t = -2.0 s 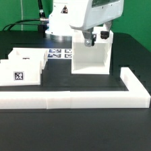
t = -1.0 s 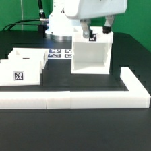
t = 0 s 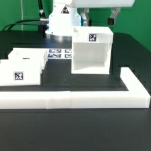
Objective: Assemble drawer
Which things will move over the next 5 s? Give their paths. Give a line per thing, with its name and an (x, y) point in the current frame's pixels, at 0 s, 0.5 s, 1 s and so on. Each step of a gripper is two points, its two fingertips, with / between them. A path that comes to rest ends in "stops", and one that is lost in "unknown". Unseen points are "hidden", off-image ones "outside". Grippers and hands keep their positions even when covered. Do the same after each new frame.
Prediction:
white drawer housing: (92, 50) (92, 50) (92, 50) (92, 50) (90, 50) (89, 50) (89, 52) (92, 62) (96, 65) (95, 63) (95, 62)
gripper: (90, 26)/(109, 25) (93, 26)/(114, 25) (97, 29)/(119, 28) (96, 34)/(117, 32) (101, 36)/(109, 35) (105, 36)/(106, 35) (104, 36)/(105, 36) (108, 44)/(109, 44) (113, 46)/(115, 46) (115, 46)/(117, 46) (119, 47)/(121, 47)

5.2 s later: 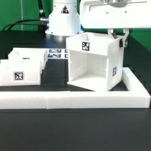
white drawer housing: (95, 61) (103, 57) (107, 59) (112, 62) (116, 65) (117, 66) (117, 67) (117, 67) (116, 67) stops
gripper: (120, 46)/(122, 47) (120, 47)/(121, 47) (123, 46)/(123, 46) (125, 50)/(126, 51) (134, 57)/(135, 58) (140, 60)/(141, 60) (137, 57)/(145, 63) (131, 51)/(146, 58) (121, 36)/(140, 40) (103, 34)/(131, 35) (89, 36)/(118, 33)

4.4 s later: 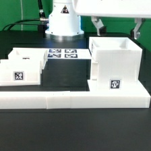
gripper: (107, 36)/(133, 38) (98, 36)/(128, 34) (53, 33)/(82, 30) (52, 34)/(80, 31) (41, 44)/(67, 42) (37, 47)/(63, 45) (27, 57)/(51, 54) (25, 70)/(49, 68) (26, 74)/(49, 72) (35, 73)/(40, 73) (37, 73)/(38, 73)

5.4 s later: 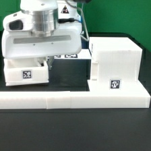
white drawer with knob: (26, 71) (34, 70) (40, 73) (44, 75) (49, 76) (56, 77) (58, 77) (60, 78) (66, 79) (71, 80) (76, 81)
gripper: (40, 72)/(41, 72) (50, 69)/(51, 69) (52, 71)/(53, 70) (51, 71)/(52, 70) (53, 71)/(54, 70) (52, 73)/(52, 72) (52, 73)/(52, 73) (55, 74)/(56, 74) (61, 76)/(61, 75) (66, 77)/(67, 76) (70, 77)/(70, 76)

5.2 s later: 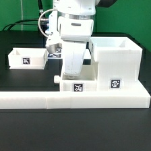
white drawer with knob: (78, 82) (80, 81) (81, 82) (81, 82) (80, 82) (80, 83) (80, 83) (80, 83) (82, 83) (84, 82) (86, 82)
gripper: (71, 77)/(71, 76) (71, 77)/(71, 76) (72, 77)/(72, 76) (74, 78)/(73, 78) (71, 79)/(71, 78) (75, 76)/(74, 67) (61, 70)/(60, 60) (49, 70)/(49, 60) (45, 83)/(44, 71) (52, 86)/(50, 74) (59, 87)/(56, 75)

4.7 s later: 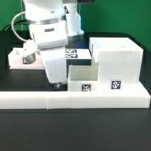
white drawer with knob: (85, 82) (86, 82) (86, 82) (87, 82) (86, 82) (96, 83) (98, 82) (97, 82) (97, 83) (100, 83) (105, 83)
gripper: (56, 87)/(53, 75) (58, 87)/(57, 75) (57, 87)/(55, 75) (64, 86)/(62, 73) (64, 86)/(61, 73) (73, 87)/(69, 73) (75, 88)/(71, 74) (64, 86)/(60, 73) (62, 80)/(59, 68) (72, 82)/(68, 70) (75, 83)/(71, 70)

